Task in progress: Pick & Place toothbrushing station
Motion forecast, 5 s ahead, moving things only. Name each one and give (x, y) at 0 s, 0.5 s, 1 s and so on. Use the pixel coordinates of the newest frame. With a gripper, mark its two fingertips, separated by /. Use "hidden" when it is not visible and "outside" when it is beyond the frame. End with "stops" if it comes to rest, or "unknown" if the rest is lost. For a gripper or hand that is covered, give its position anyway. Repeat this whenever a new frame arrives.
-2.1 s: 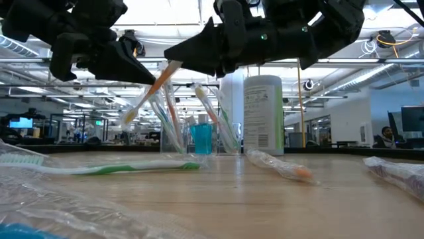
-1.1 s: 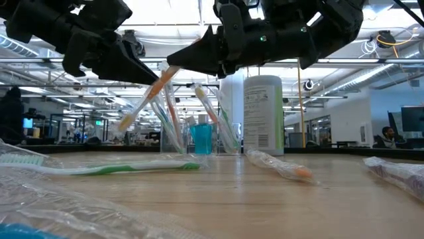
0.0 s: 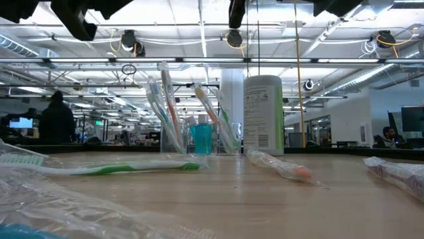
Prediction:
wrapped orange toothbrush: hidden hidden hidden hidden hidden hidden hidden hidden (189, 5) (176, 19) (167, 44)
robot's left gripper: outside outside outside outside outside outside outside outside outside outside (179, 12)/(179, 13)
robot's right gripper: outside outside outside outside outside outside outside outside outside outside outside/(204, 5)

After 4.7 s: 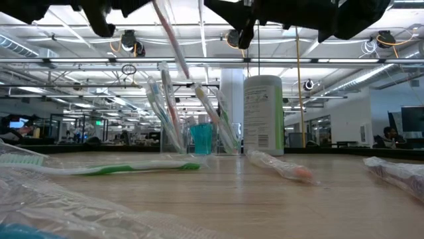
wrapped orange toothbrush: (167, 29) (167, 55) (167, 80) (167, 103) (166, 110) stops
robot's left gripper: outside (182, 22)/(182, 23) (181, 50)/(182, 49) (176, 74)/(178, 73) (170, 89)/(173, 88) (167, 82)/(173, 82) (148, 74)/(151, 73) (146, 66)/(149, 63) (148, 63)/(151, 59) (146, 66)/(149, 62) (146, 66)/(149, 63)
robot's right gripper: outside/(204, 1) outside/(204, 3) outside/(204, 3) outside/(204, 3) outside/(204, 5) (206, 8)/(204, 27) (214, 23)/(211, 41) (287, 47)/(292, 81) (322, 104)/(350, 125) (351, 143)/(384, 154) (366, 170)/(400, 179)

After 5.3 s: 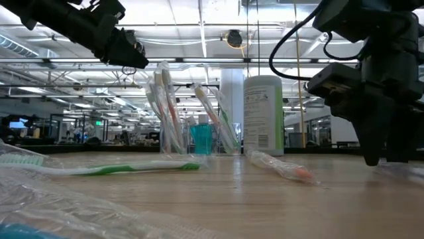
wrapped purple toothbrush: (411, 174) (384, 169) (305, 133) (272, 125) (238, 116) (226, 114) (227, 116) (227, 117) (225, 118) stops
robot's right gripper: (373, 177)/(392, 182) (342, 171)/(343, 171) (264, 111)/(265, 112) (227, 34)/(228, 34) (221, 78)/(222, 78) (221, 92)/(222, 92) (222, 96)/(223, 96) (219, 95)/(226, 97) (223, 90)/(231, 90) (258, 72)/(262, 74) (333, 61)/(331, 82)

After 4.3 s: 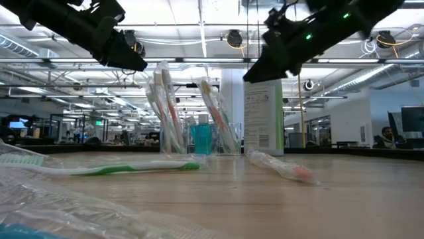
small blue mouthwash bottle: hidden hidden hidden hidden hidden hidden hidden (384, 123) (270, 64) (246, 51) (243, 46)
robot's left gripper: (145, 69)/(147, 66) (145, 69)/(147, 66) (144, 69)/(148, 65) (144, 70)/(147, 66) (142, 74)/(144, 70) (142, 74)/(144, 71) (142, 74)/(145, 70) (145, 70)/(146, 67) (147, 62)/(141, 56) (188, 43)/(182, 36) (214, 42)/(207, 30)
robot's right gripper: (244, 80)/(249, 82) (278, 57)/(276, 67) outside outside outside outside outside outside (265, 74)/(267, 84) (240, 68)/(240, 75) (237, 65)/(238, 71)

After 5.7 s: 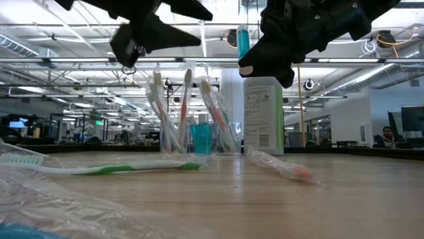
small blue mouthwash bottle: (244, 49) (248, 58) (248, 59) (249, 51) (249, 43) (246, 45) (244, 45) (242, 44) (240, 45) (238, 45) (216, 35)
robot's left gripper: (212, 17)/(201, 41) (245, 35)/(229, 59) (251, 35)/(233, 58) (257, 28)/(239, 52) (260, 31)/(241, 55) (260, 35)/(245, 53) (257, 40)/(246, 53) (252, 42)/(244, 52) (252, 42)/(243, 52) (249, 43)/(241, 53) (229, 37)/(224, 46)
robot's right gripper: (239, 66)/(240, 74) (242, 73)/(244, 80) (244, 76)/(246, 84) (245, 67)/(245, 76) (248, 57)/(246, 67) (247, 55)/(245, 65) (245, 58)/(244, 67) (242, 52)/(240, 64) (239, 55)/(239, 65) (248, 52)/(248, 63) (260, 49)/(258, 59)

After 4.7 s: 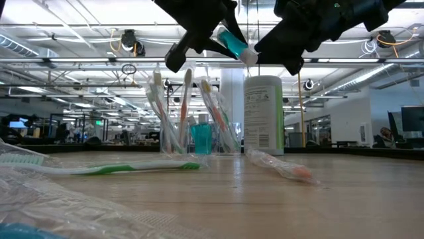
small blue mouthwash bottle: (237, 46) (201, 27) (172, 15) (171, 29) (170, 42) (171, 42) (172, 37) (172, 38) (182, 54) (196, 73) (207, 89)
robot's left gripper: (246, 44)/(238, 54) (212, 26)/(209, 34) (176, 25)/(175, 26) (181, 28)/(180, 25) (180, 46)/(178, 43) (183, 39)/(182, 36) (183, 40)/(182, 37) (183, 41)/(182, 39) (180, 56)/(178, 52) (171, 80)/(166, 76) (195, 82)/(196, 80)
robot's right gripper: (255, 50)/(254, 61) (262, 53)/(260, 63) (248, 44)/(248, 51) (215, 8)/(216, 15) (184, 17)/(187, 28) (176, 10)/(180, 25) (178, 21)/(181, 30) (179, 23)/(180, 29) (183, 36)/(185, 41) (199, 63)/(201, 66) (208, 76)/(210, 77)

